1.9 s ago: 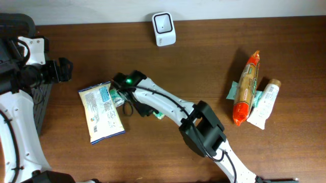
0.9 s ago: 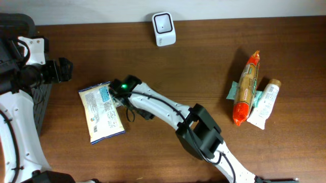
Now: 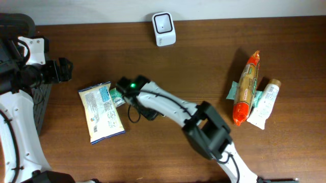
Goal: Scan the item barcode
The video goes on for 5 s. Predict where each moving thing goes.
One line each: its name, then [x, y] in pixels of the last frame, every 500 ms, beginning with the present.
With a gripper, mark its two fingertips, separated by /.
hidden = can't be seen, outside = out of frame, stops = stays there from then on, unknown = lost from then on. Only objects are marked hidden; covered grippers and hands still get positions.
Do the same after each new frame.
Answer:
small teal tissue pack: [161, 108] [162, 112] [166, 110] [167, 110] [172, 74] [177, 78] [168, 31] hidden hidden [223, 87] [223, 87]
robot's right gripper: [160, 110]/[160, 110] [161, 112]/[163, 112] [177, 99]/[188, 99] [170, 115]/[170, 115] [174, 75]/[174, 76] [177, 88]/[177, 88] [169, 9]/[169, 9] [171, 24]/[171, 24] [192, 57]/[192, 57] [218, 93]/[232, 94] [119, 92]/[138, 89]

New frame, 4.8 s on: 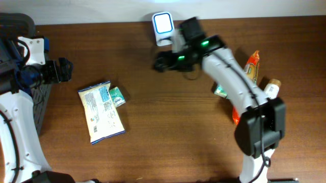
small teal tissue pack: [117, 97] [123, 99] [139, 104] [159, 109] [157, 106] [159, 89] [170, 70] [171, 56] [166, 18] [158, 29] hidden
robot's right gripper: [156, 66]/[176, 66] [116, 99]/[124, 98] [159, 104]/[159, 104] [166, 113]/[173, 112] [163, 112]/[164, 112] [157, 97]/[157, 97] [180, 68]/[180, 68] [191, 19]/[192, 19] [170, 25]/[170, 25] [166, 36]/[166, 35] [223, 88]/[229, 90]

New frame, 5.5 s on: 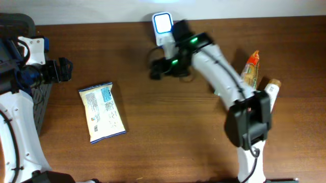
cream snack bag with blue edges: [102, 112] [102, 112] [103, 117] [134, 103] [180, 49] [186, 26] [180, 13] [166, 11] [171, 10] [202, 65] [222, 81]
robot's right gripper: [152, 76]/[172, 74] [103, 111]/[118, 104] [101, 118]/[102, 118] [147, 95]/[147, 95] [174, 49]/[174, 49] [218, 29]/[219, 29] [184, 15]/[184, 14] [164, 14]/[164, 14] [165, 8]/[165, 8] [194, 64]/[194, 64] [255, 85]/[265, 90]

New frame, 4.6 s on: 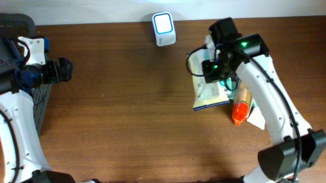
cream snack bag with blue edges: [209, 79] [225, 82] [241, 84] [254, 86] stops
robot's left gripper: [44, 66]/[72, 64] [44, 66]/[72, 64] [44, 66]/[72, 64] [44, 66]/[72, 64] [44, 66]/[72, 64] [44, 66]/[72, 64] [44, 66]/[72, 64] [45, 66]/[73, 64] [76, 91]/[108, 100] [91, 101]/[119, 110] [91, 113]/[118, 119]
robot's right gripper: [209, 75]/[209, 75] [249, 85]/[269, 95] [218, 58]/[245, 53] [215, 74]/[246, 66] [225, 71]/[259, 60] [219, 113]/[246, 105] stops

